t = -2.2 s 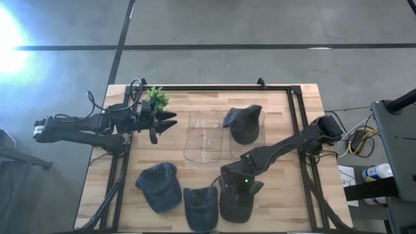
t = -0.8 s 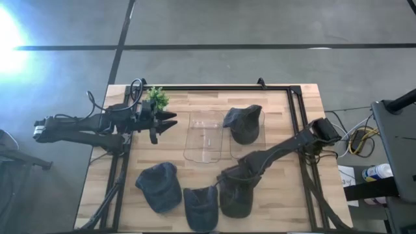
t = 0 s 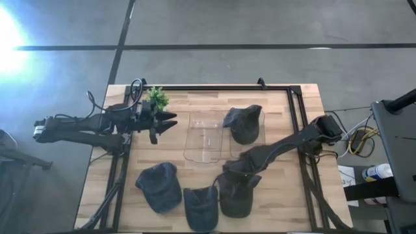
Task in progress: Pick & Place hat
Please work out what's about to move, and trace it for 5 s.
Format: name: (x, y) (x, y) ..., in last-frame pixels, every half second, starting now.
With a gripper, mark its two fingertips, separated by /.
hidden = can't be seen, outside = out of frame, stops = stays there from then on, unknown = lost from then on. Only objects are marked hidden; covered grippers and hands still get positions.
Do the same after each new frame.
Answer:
black cap: (244, 124) (244, 124) (248, 142) (250, 148) (251, 151) (251, 151) (251, 151) (251, 151) (248, 147) (243, 140) (241, 136)
clear plastic bin: (248, 135) (248, 135) (253, 139) (258, 146) (260, 148) (260, 148) (260, 148) (260, 148) (256, 145) (252, 139) (251, 136)
robot's right gripper: (238, 184)/(240, 179) (245, 183)/(246, 178) (243, 193)/(244, 188) (244, 195)/(245, 189) (244, 192)/(245, 187) (251, 197)/(253, 191) (269, 190)/(270, 188) (277, 181)/(277, 181) (270, 164)/(271, 164) (261, 155)/(261, 155) (276, 147)/(276, 147)

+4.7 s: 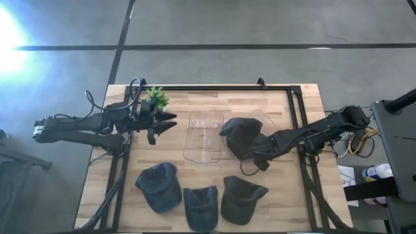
black cap: (241, 198) (241, 198) (241, 198) (241, 198) (241, 198) (241, 198) (241, 198) (241, 198) (242, 198) (245, 196) (248, 189)
robot's right gripper: (267, 153)/(267, 153) (277, 141)/(277, 141) (266, 132)/(266, 132) (280, 145)/(280, 145) (254, 193)/(254, 193) (246, 208)/(247, 205) (240, 203)/(242, 193) (240, 204)/(242, 194) (242, 204)/(244, 194) (244, 198)/(244, 198) (247, 190)/(247, 190)

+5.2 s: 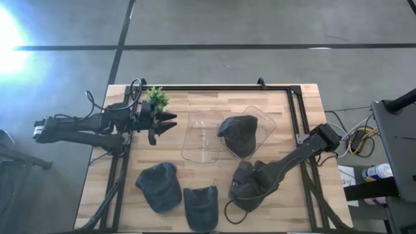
black cap: (250, 186) (247, 178) (246, 162) (244, 146) (243, 130) stops
robot's right gripper: (249, 187)/(249, 187) (249, 180)/(249, 180) (242, 157)/(242, 157) (242, 135)/(242, 135) (247, 139)/(247, 139) (243, 140)/(245, 137) (242, 153)/(247, 146) (263, 172)/(265, 170) (274, 167)/(274, 167) (278, 153)/(278, 153) (271, 137)/(271, 137)

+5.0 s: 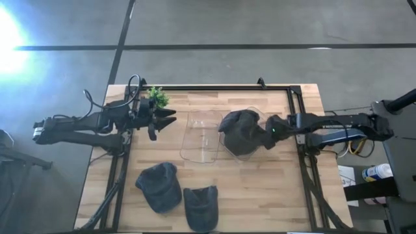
black cap: (239, 134) (234, 129) (231, 126) (231, 126) (231, 126) (231, 126) (231, 126) (232, 126) (239, 127) stops
black cap: (244, 131) (239, 124) (235, 121) (235, 121) (235, 121) (235, 121) (235, 121) (237, 121) (242, 122) stops
clear plastic bin: (248, 134) (240, 128) (237, 124) (237, 124) (237, 124) (237, 124) (237, 124) (238, 124) (244, 124) stops
robot's left gripper: (176, 112)/(177, 118) (175, 108)/(176, 114) (175, 108)/(177, 113) (176, 120)/(178, 125) (169, 126)/(172, 131) (166, 135)/(169, 140) (171, 143)/(174, 148) (181, 142)/(183, 148) (183, 142)/(185, 147) (192, 136)/(193, 141) (186, 123)/(186, 129)
robot's right gripper: (271, 137)/(271, 137) (262, 123)/(263, 123) (258, 106)/(258, 106) (276, 105)/(276, 105) (272, 148)/(272, 148) (262, 163)/(262, 163) (264, 169)/(264, 169) (264, 168)/(264, 168) (265, 169)/(265, 169) (265, 169)/(265, 169) (249, 185)/(249, 185)

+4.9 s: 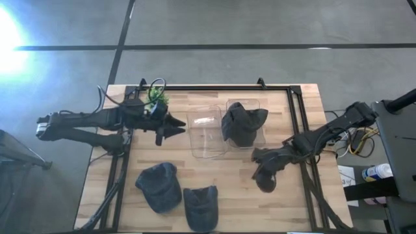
robot's left gripper: (186, 125)/(185, 130) (186, 114)/(186, 120) (181, 111)/(180, 118) (182, 143)/(182, 148) (189, 170)/(189, 176) (165, 157)/(166, 163) (153, 164)/(155, 169) (151, 167)/(153, 172) (153, 168)/(155, 173) (155, 169)/(157, 174) (158, 169)/(159, 172)
robot's right gripper: (253, 179)/(253, 179) (234, 199)/(233, 197) (220, 185)/(220, 178) (255, 142)/(255, 141) (271, 138)/(271, 138) (275, 138)/(275, 138) (275, 138)/(275, 138) (274, 137)/(274, 137) (273, 138)/(273, 138) stops

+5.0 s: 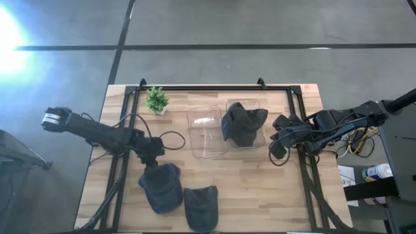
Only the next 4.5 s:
blue cap: (162, 188) (166, 187) (166, 189) (170, 170) (173, 153) (177, 136) (192, 131) (203, 132) (202, 133) (198, 126)
robot's left gripper: (158, 169)/(159, 172) (162, 172)/(162, 172) (163, 173)/(164, 173) (165, 170)/(165, 170) (166, 155)/(166, 155) (166, 134)/(166, 134) (186, 128)/(186, 128) (194, 133)/(194, 133) (189, 138)/(189, 138) (195, 122)/(195, 122)

